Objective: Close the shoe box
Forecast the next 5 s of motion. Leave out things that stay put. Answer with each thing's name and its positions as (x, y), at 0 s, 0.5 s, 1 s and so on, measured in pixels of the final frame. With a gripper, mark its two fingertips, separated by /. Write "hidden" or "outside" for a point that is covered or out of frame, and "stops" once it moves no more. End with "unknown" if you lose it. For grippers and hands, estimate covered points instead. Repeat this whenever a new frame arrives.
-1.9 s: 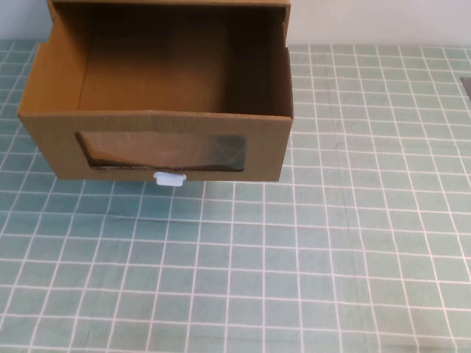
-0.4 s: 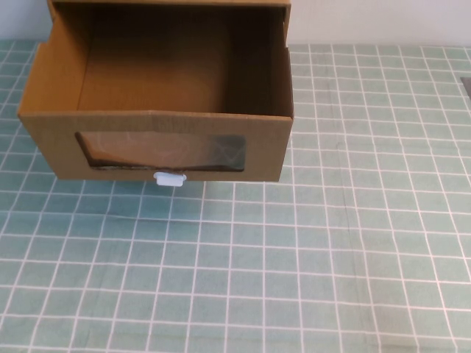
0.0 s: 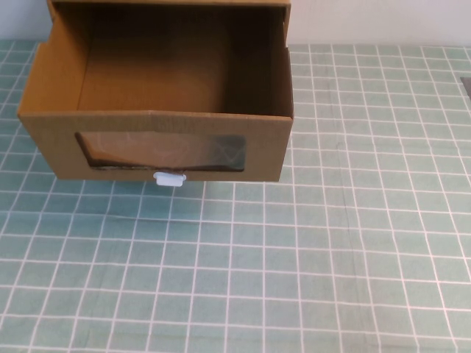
brown cardboard shoe box drawer: (158, 97) (158, 97) (158, 97) (158, 97) (158, 97) (158, 97) (158, 97) (158, 97) (158, 93) (164, 73) (177, 63)
right gripper: outside outside outside outside (363, 128)/(361, 116) (227, 173)/(227, 163) (189, 210)/(191, 201) (155, 221)/(158, 213) (161, 190)/(166, 185) (168, 136)/(174, 133) (176, 102)/(182, 98)

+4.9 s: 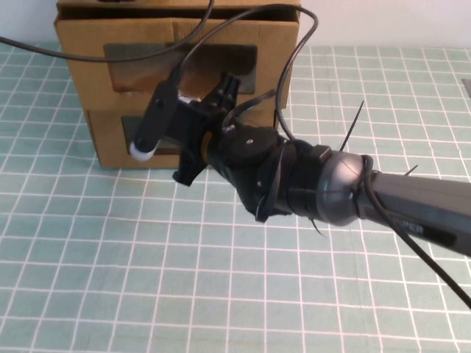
brown cardboard shoe box drawer: (177, 63) (178, 60) (178, 58) (177, 58) (177, 58) (176, 54) (174, 49) stops
left gripper: outside (153, 2)/(153, 0) (148, 2)/(148, 0) (148, 2)/(148, 0) (153, 2)/(153, 0) outside outside (57, 56)/(59, 46) outside outside outside
right gripper: (177, 104)/(183, 101) (174, 93)/(180, 88) (154, 82)/(158, 77) (141, 76)/(144, 70) (137, 75)/(140, 69) (137, 72)/(140, 66) (137, 70)/(140, 63) (282, 57)/(281, 48) outside outside outside

